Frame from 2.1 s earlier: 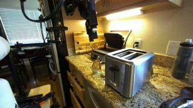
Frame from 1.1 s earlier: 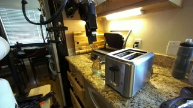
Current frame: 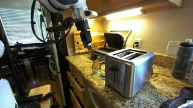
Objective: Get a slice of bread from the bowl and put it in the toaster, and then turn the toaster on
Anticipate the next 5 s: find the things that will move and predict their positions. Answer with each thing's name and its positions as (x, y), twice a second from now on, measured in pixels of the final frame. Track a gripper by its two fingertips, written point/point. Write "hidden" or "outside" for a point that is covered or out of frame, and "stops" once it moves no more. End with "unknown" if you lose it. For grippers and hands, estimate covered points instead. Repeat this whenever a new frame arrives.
slice of bread: (96, 66) (96, 66) (96, 66) (96, 66) (96, 66) (96, 66) (97, 66) (97, 66) (97, 65) (97, 60) (103, 54)
gripper: (90, 49)/(86, 48) (90, 49)/(86, 47) (91, 49)/(86, 48) (94, 55)/(88, 52) (96, 59)/(90, 56) (96, 61)/(90, 58) (98, 62)/(95, 60) (98, 62)/(97, 62) (97, 62)/(96, 62) (98, 58)/(97, 57) (103, 49)/(102, 49)

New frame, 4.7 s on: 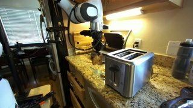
slice of bread: (97, 59) (105, 52) (113, 45) (117, 46) (122, 48) (122, 49) hidden hidden hidden hidden hidden
gripper: (99, 55)/(98, 55) (106, 47)/(105, 47) (114, 41)/(113, 41) (124, 37)/(123, 37) (126, 42)/(124, 42) (125, 44)/(123, 44) (125, 45)/(121, 44) (128, 43)/(118, 42) (128, 43)/(117, 41) (129, 41)/(118, 40) (134, 32)/(121, 32)

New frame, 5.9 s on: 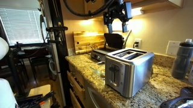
gripper: (125, 32)/(112, 33) (119, 43)/(107, 42) (119, 44)/(107, 43) (119, 41)/(107, 40) (113, 44)/(103, 43) (104, 54)/(100, 52) (107, 57)/(107, 57) (112, 64)/(110, 63) (113, 66)/(113, 65) (112, 71)/(111, 70) (114, 71)/(114, 71)

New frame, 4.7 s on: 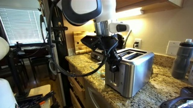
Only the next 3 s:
black toaster lever: (113, 70) (113, 72) (113, 77) (113, 79) stops
gripper: (113, 71)/(112, 71) (114, 72)/(113, 72) (113, 77)/(113, 76) (114, 78)/(113, 78) (113, 76)/(113, 76) (112, 62)/(112, 61) (111, 46)/(105, 43)

